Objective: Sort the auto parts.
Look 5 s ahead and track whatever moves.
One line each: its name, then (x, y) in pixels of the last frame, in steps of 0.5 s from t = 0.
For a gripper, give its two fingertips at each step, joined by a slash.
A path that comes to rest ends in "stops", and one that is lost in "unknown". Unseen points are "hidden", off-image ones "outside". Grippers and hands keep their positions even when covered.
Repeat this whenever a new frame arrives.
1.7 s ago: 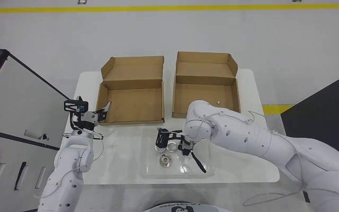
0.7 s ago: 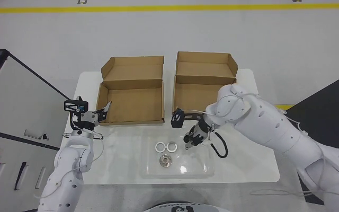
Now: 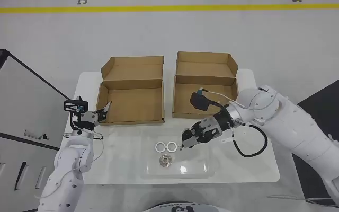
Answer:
small silver bolt: (181, 148) (179, 144) (177, 140) (176, 136) (206, 120) (225, 111) (247, 110) (235, 108) (217, 102) (228, 96) (213, 100)
robot's right gripper: (182, 145)/(182, 144) (173, 141)/(173, 140) (173, 141)/(173, 140) (177, 132)/(177, 132) (197, 121)/(196, 121) (223, 108)/(222, 108) (251, 109)/(249, 109) (235, 107)/(234, 107) (205, 104)/(204, 104) (232, 95)/(231, 95) (205, 99)/(204, 99)

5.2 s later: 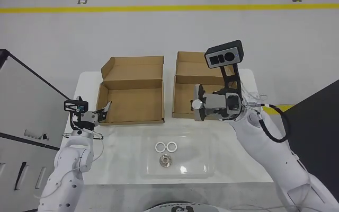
small silver bolt: (197, 104) (208, 107) (219, 110) (217, 106) (214, 101) (204, 90) (194, 79) (197, 79) hidden hidden hidden
robot's right gripper: (197, 104)/(196, 104) (217, 109)/(215, 109) (217, 109)/(215, 109) (217, 109)/(215, 109) (212, 95)/(211, 95) (198, 76)/(198, 76) (194, 76)/(195, 76) (200, 75)/(200, 75) (202, 84)/(202, 84) (207, 95)/(207, 95) (208, 98)/(208, 98)

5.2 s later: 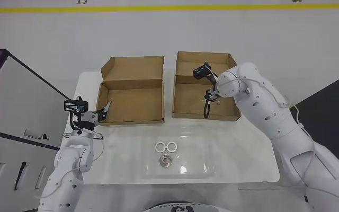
robot's left gripper: (78, 99)/(112, 103) (78, 99)/(113, 103) (78, 99)/(113, 103) (78, 99)/(112, 103) (78, 99)/(113, 103) (78, 99)/(112, 103) (78, 99)/(113, 103) (78, 99)/(112, 103) (78, 99)/(113, 103) (86, 96)/(122, 107) (107, 106)/(140, 125)
robot's right gripper: (208, 98)/(208, 98) (214, 92)/(214, 92) (212, 98)/(212, 98) (209, 100)/(210, 100) (200, 101)/(219, 95) (194, 96)/(221, 89) (209, 98)/(225, 94) (230, 98)/(232, 97) stops

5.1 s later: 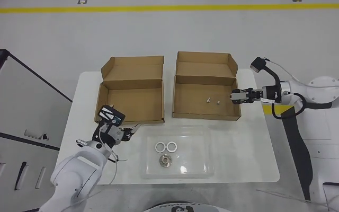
robot's left gripper: (110, 107)/(142, 127) (128, 110)/(157, 135) (134, 111)/(162, 137) (147, 116)/(171, 145) (152, 123)/(171, 154) (155, 125)/(174, 156) (157, 133)/(172, 164) (157, 140)/(169, 172) (153, 141)/(165, 173) (154, 142)/(165, 172) (156, 145)/(165, 172)

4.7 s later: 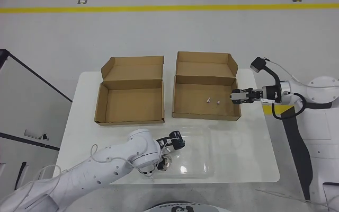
round metal flange: (165, 161) (165, 161) (165, 161) (165, 161) (165, 161) (165, 160) (166, 160) (168, 156) (171, 151) (175, 143) (171, 132)
robot's left gripper: (154, 142)/(165, 173) (159, 149)/(165, 168) (162, 153)/(166, 167) (164, 153)/(167, 167) (163, 152)/(166, 167) (163, 154)/(166, 167) (164, 157)/(165, 164) (166, 155)/(167, 159) (168, 149)/(169, 154) (174, 141)/(175, 146) (173, 132)/(173, 137)

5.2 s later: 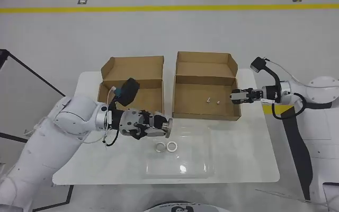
round metal flange: (167, 128) (157, 123) (148, 118) (111, 101) (87, 89) (105, 93) (100, 90) (69, 80) (83, 92) (71, 100) (58, 103)
robot's left gripper: (168, 126)/(166, 131) (160, 121)/(158, 127) (158, 117)/(155, 123) (123, 101)/(114, 107) (84, 86)/(71, 93) (118, 93)/(111, 98) (107, 90)/(99, 95) (76, 78)/(65, 83) (88, 92)/(78, 97) (97, 100)/(87, 105) (48, 107)/(33, 113)

